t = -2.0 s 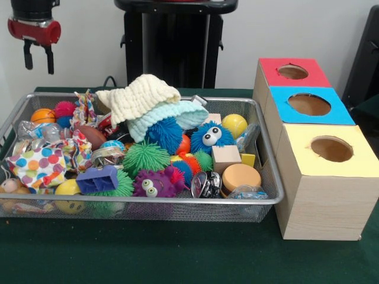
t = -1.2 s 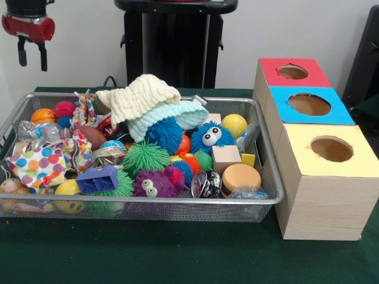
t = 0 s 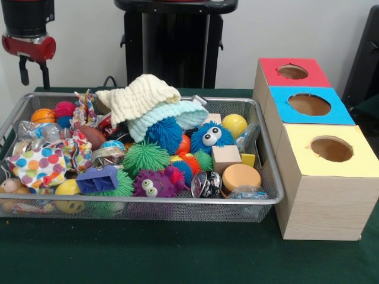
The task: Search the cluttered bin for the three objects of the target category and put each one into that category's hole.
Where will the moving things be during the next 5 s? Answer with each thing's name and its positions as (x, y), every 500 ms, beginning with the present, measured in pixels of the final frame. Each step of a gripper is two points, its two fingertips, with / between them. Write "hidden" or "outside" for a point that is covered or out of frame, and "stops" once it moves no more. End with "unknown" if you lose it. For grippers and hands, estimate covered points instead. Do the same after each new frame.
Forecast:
gripper: (39, 88)/(23, 84) (40, 88)/(24, 83) (55, 85)/(37, 81) (58, 83)/(40, 77) (55, 78)/(38, 72) (62, 79)/(44, 72) (58, 76)/(40, 69) (70, 73)/(55, 65) (78, 71)/(67, 63) (92, 66)/(84, 58) (80, 57)/(72, 50)

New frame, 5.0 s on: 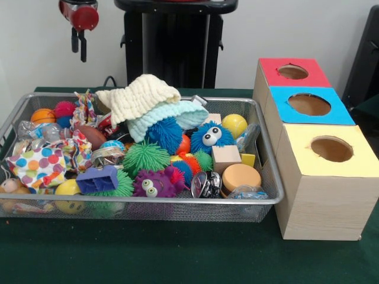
gripper: (79, 57)/(72, 50) (89, 56)/(78, 49) (93, 61)/(79, 55) (102, 63)/(86, 58) (111, 68)/(95, 64) (106, 70)/(91, 67) (100, 73)/(84, 71) (104, 76)/(88, 75) (98, 78)/(80, 76) (83, 78)/(64, 77) (80, 90)/(60, 89)

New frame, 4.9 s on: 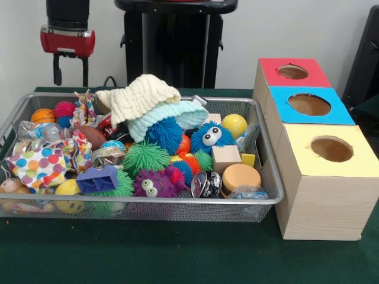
gripper: (78, 88)/(58, 86) (90, 99)/(69, 98) (88, 98)/(68, 97) (74, 95)/(55, 93) (66, 92)/(47, 90) (64, 95)/(45, 93) (64, 103)/(45, 102) (80, 107)/(61, 107) (82, 107)/(63, 108) (93, 110)/(74, 111) (112, 115)/(93, 116)

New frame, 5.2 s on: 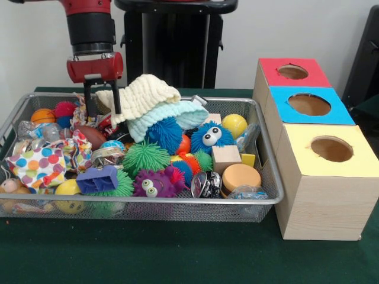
gripper: (109, 114)/(90, 115) (96, 110)/(77, 111) (92, 108)/(74, 109) (96, 109)/(78, 109) (97, 108)/(78, 109) (97, 108)/(79, 109) (98, 107)/(80, 108) (98, 106)/(80, 106) (96, 104)/(78, 104) (92, 104)/(82, 104) (86, 104)/(86, 104)

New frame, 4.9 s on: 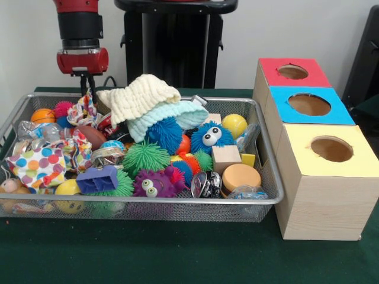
gripper: (86, 104)/(86, 104) (87, 104)/(87, 104) (88, 103)/(88, 103) (86, 102)/(86, 102) (86, 86)/(86, 86) (95, 50)/(95, 50) (106, 47)/(106, 47) (120, 53)/(120, 53) (125, 59)/(125, 59) (117, 64)/(117, 64) (115, 68)/(115, 68)

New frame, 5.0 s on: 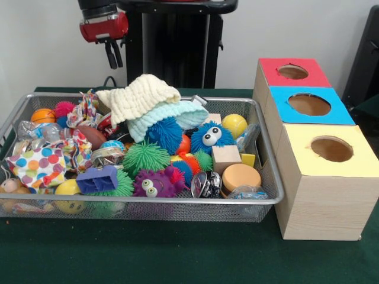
gripper: (114, 68)/(114, 68) (112, 68)/(112, 68) (113, 69)/(113, 69) (115, 70)/(115, 70) (118, 73)/(118, 73) (108, 77)/(108, 77) (104, 79)/(104, 79) (105, 79)/(105, 79) (94, 78)/(94, 78) (81, 81)/(81, 81) (88, 85)/(88, 85)

